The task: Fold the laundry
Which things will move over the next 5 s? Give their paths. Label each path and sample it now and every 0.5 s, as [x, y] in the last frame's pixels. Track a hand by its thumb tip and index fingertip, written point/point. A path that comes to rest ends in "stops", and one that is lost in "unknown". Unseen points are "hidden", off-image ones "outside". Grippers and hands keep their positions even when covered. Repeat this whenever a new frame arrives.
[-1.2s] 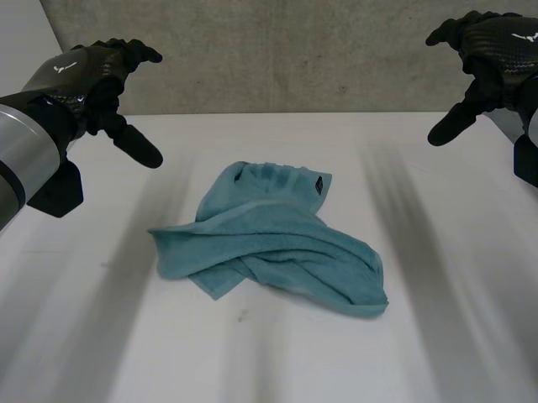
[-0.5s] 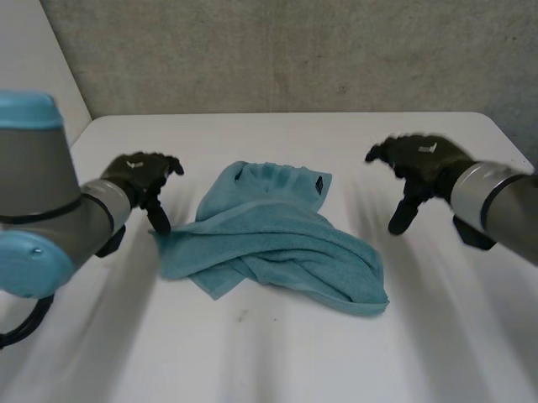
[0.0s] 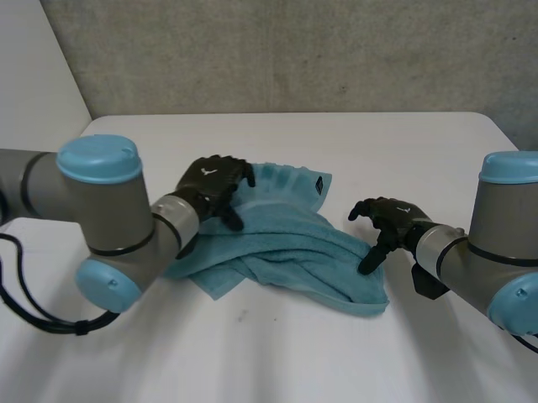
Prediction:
teal towel: [271, 241] [269, 235] [256, 139] [234, 246] [235, 246] [235, 246] [235, 245] [227, 225] [220, 185] [236, 155] [260, 158]
left hand: [239, 227]/[253, 185] [263, 218]/[272, 201] [171, 67]/[178, 42] [133, 293]/[140, 240] [202, 294]/[224, 242] [204, 294]/[231, 248] [200, 292]/[225, 255] [170, 218]/[186, 190] [125, 101]/[131, 74] [86, 71]/[84, 49] [75, 89]/[70, 71]
right hand: [362, 270]/[351, 218] [366, 235]/[359, 214] [309, 52]/[296, 25] [262, 275]/[219, 206] [360, 250]/[335, 175] [368, 271]/[342, 196] [372, 283]/[346, 209] [364, 277]/[343, 206] [363, 225]/[352, 168] [391, 120]/[387, 85] [407, 84]/[404, 66]

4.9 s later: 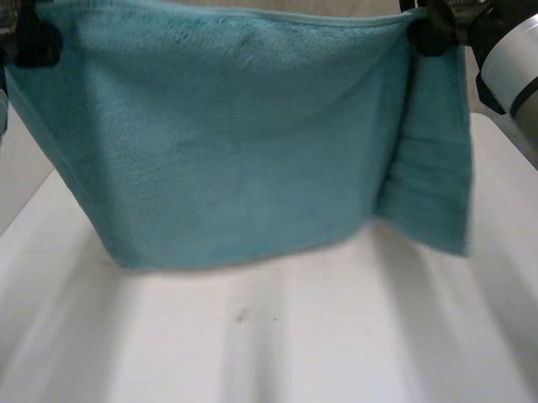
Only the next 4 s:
teal towel: [248, 130] [288, 211] [256, 46] [243, 99] [229, 151] [219, 186] [216, 192] [213, 195] [210, 197]
left hand: [55, 46]/[46, 29] [136, 218]/[140, 197] outside outside outside [45, 80]/[40, 60] [49, 94]/[44, 75] [54, 98]/[48, 79] [58, 101]/[52, 82]
right hand: [414, 36]/[415, 18] [390, 198]/[372, 178] [405, 44]/[392, 17] [409, 131]/[395, 103] [412, 217]/[398, 189] [402, 265]/[387, 235] [381, 257]/[365, 225] [376, 254]/[362, 224] [372, 251]/[359, 222]

